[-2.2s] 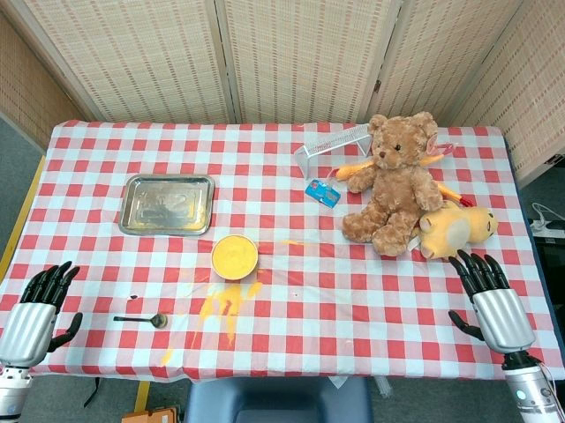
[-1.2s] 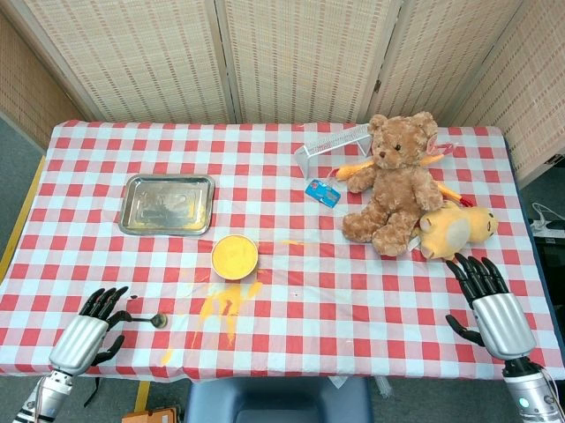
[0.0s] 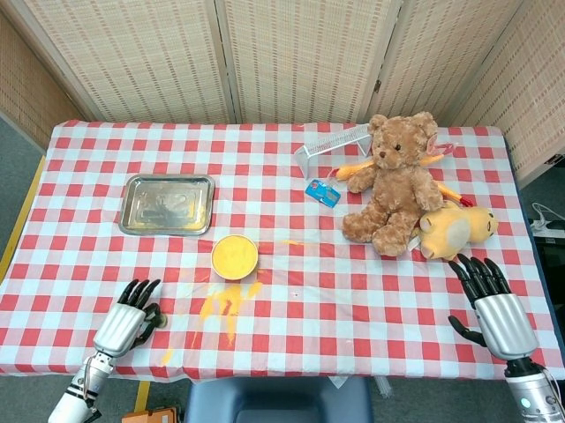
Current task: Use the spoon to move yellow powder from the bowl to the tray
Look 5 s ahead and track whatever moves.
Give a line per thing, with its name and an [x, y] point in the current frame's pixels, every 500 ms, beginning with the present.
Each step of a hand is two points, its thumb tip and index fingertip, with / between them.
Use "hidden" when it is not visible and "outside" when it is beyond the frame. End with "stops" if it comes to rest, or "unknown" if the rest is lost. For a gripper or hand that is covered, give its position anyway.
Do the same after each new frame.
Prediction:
metal spoon: [144, 320] [144, 320] [144, 319] [141, 319] [140, 318] [136, 317] [135, 316] [134, 312] [166, 291] [202, 268] [223, 257]
left robot hand: [154, 323]/[158, 317] [151, 323]/[156, 317] [152, 323]/[157, 317] [150, 322]/[154, 317] [149, 321]/[153, 316] [145, 320]/[149, 315] [145, 319]/[145, 312] [143, 316]/[143, 308] [173, 296]/[175, 289] [211, 274]/[215, 269] [237, 264]/[245, 259]
right robot hand: [450, 317]/[449, 262] [451, 317]/[451, 262] [451, 317]/[451, 262] [451, 317]/[451, 262] [452, 317]/[451, 262] [452, 317]/[452, 262] [451, 318]/[451, 262] [451, 319]/[450, 263] [455, 318]/[455, 261] [458, 316]/[460, 259] [460, 314]/[462, 258]

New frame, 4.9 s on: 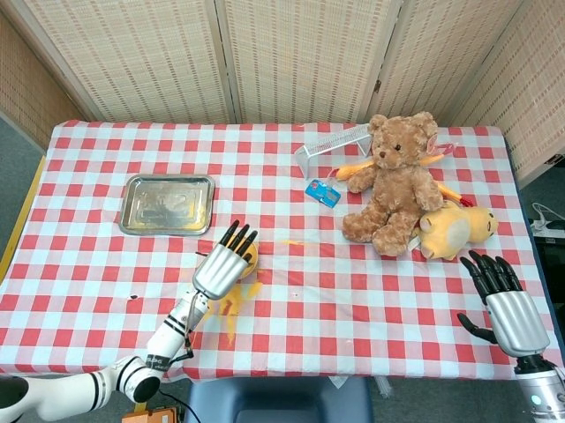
left robot hand: [237, 265]/[245, 261] [237, 258]/[245, 252] [232, 259]/[239, 253] [233, 261]/[242, 255] [233, 261]/[242, 255] [231, 260]/[242, 254] [226, 260]/[237, 251] [214, 261]/[220, 248] [197, 256]/[202, 244] [189, 254]/[194, 244] [190, 254]/[194, 245]

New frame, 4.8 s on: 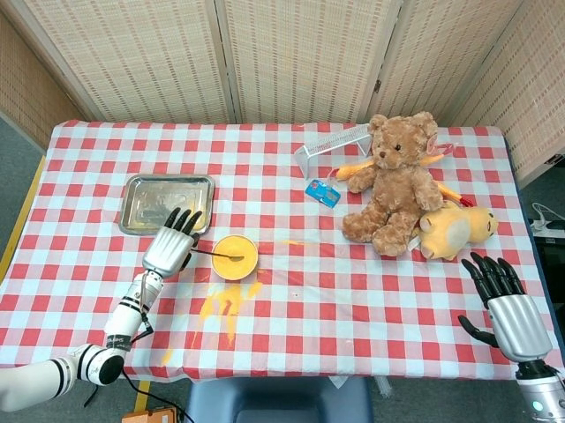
left robot hand: [190, 255]/[194, 245] [190, 254]/[194, 245] [190, 253]/[194, 245] [191, 253]/[194, 245] [191, 252]/[194, 244] [192, 249]/[195, 242] [193, 247]/[196, 240] [198, 249]/[202, 242] [201, 251]/[205, 245] [198, 253]/[203, 246] [199, 243]/[203, 236]
right robot hand: [460, 317]/[463, 261] [460, 316]/[463, 260] [460, 316]/[463, 260] [460, 316]/[463, 259] [461, 315]/[463, 259] [461, 315]/[463, 259] [462, 317]/[464, 261] [465, 321]/[470, 263] [469, 323]/[475, 265] [470, 320]/[476, 263] [471, 318]/[479, 261]

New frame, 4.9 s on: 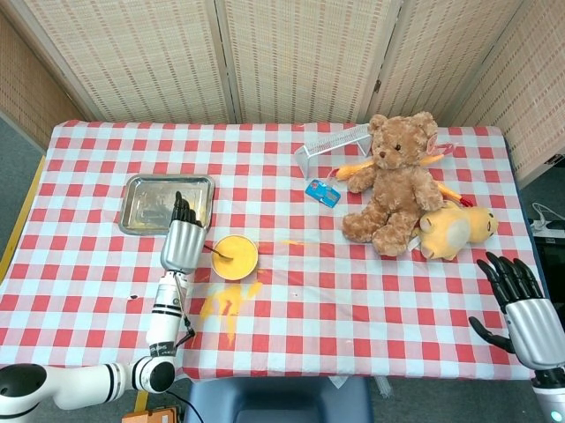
robot's left hand: [191, 220] [199, 215] [196, 220] [196, 231] [191, 220] [194, 212] [197, 216] [197, 229] [196, 228] [194, 215] [194, 222]

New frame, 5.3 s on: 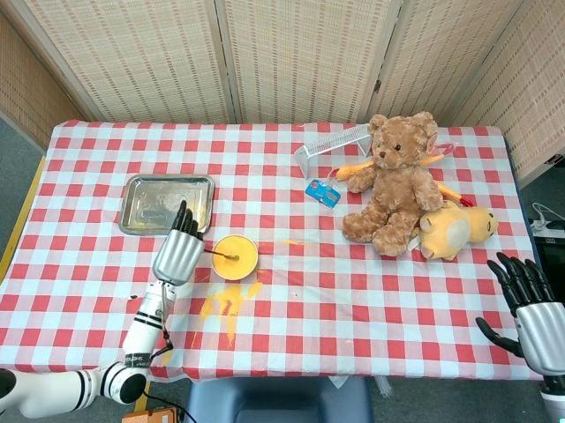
metal spoon: [214, 252] [215, 257] [208, 260] [210, 252] [210, 245] [214, 247] [205, 248] [202, 239] [181, 216] [153, 207] [168, 218]
left robot hand: [194, 250]/[200, 244] [193, 254]/[198, 247] [191, 256]/[195, 249] [194, 248]/[199, 241] [194, 240]/[198, 232] [197, 240]/[201, 233] [184, 243]/[188, 234] [178, 233]/[182, 224] [153, 212]/[157, 203] [125, 205]/[128, 198] [147, 216]/[149, 191]

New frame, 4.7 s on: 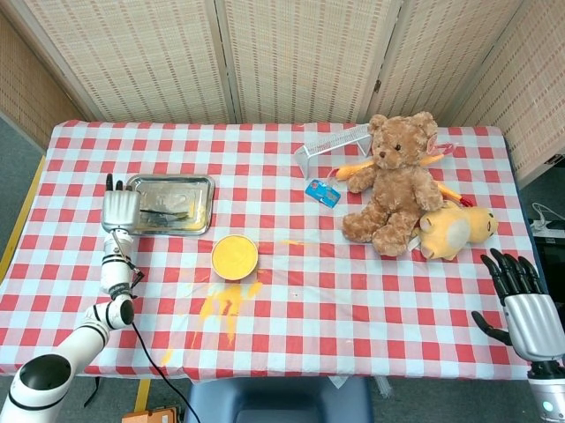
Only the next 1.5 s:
metal spoon: [162, 212] [171, 221] stops
left robot hand: [133, 211]/[135, 203] [156, 219]/[159, 182] [140, 279]/[142, 237] [131, 315]/[132, 270]
right robot hand: [473, 313]/[482, 256] [473, 315]/[482, 258] [472, 323]/[479, 265] [471, 327]/[478, 270]

